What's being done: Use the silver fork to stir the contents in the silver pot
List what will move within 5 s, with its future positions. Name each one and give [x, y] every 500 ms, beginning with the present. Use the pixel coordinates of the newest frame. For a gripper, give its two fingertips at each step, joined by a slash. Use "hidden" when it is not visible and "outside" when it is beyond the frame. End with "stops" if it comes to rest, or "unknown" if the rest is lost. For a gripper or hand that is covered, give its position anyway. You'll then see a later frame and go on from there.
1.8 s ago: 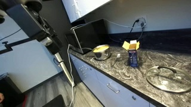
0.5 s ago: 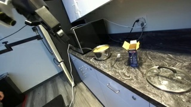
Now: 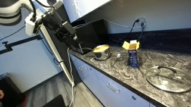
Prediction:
gripper: [79, 43]/[71, 46] [87, 47]/[78, 50] [91, 46]/[82, 48] [101, 48]/[92, 49] [109, 51]/[100, 52] [118, 56]/[109, 56] [119, 57]/[110, 57] [120, 62]/[110, 61] [118, 64]/[111, 63] [116, 63]/[114, 63] [116, 63]/[115, 62]

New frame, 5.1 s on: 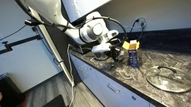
silver fork: [117, 59] [111, 49] [99, 50] [95, 52] [83, 50] [79, 49] [78, 47] [79, 43] [82, 40] [85, 39] [89, 40]
gripper: [117, 60]/[116, 60] [112, 50]/[110, 50] [97, 50]/[96, 50] [96, 52]/[94, 52] [82, 50]/[81, 50] [77, 50]/[76, 49] [75, 47]/[75, 46] [75, 41]/[76, 40] [80, 37]/[81, 36] [85, 37]/[86, 36] [88, 36]/[89, 35]

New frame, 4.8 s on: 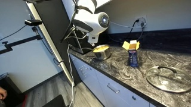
silver fork: [87, 39] [92, 42] [94, 44] [96, 46] stops
gripper: [85, 36]/[86, 35] [93, 36]/[94, 36] [98, 38]/[99, 38] [101, 41]/[102, 40] [102, 41]/[103, 41] [102, 43]/[103, 43] [101, 44]/[103, 44] [103, 45]/[104, 44] [106, 45]/[107, 44] [104, 43]/[105, 43] [100, 43]/[101, 42]

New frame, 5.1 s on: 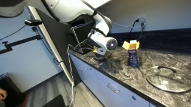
silver fork: [96, 47] [98, 47] [101, 47] [99, 47] [97, 46] [97, 41] [98, 35] [101, 39] [104, 39] [108, 44] [113, 49]
gripper: [99, 43]/[100, 43] [99, 46]/[100, 45] [103, 45]/[104, 44] [100, 44]/[101, 43] [96, 44]/[97, 44] [95, 38]/[96, 37] [96, 34]/[96, 33] [98, 38]/[98, 37] [100, 39]/[100, 38] [106, 46]/[105, 45] [111, 52]/[110, 51]

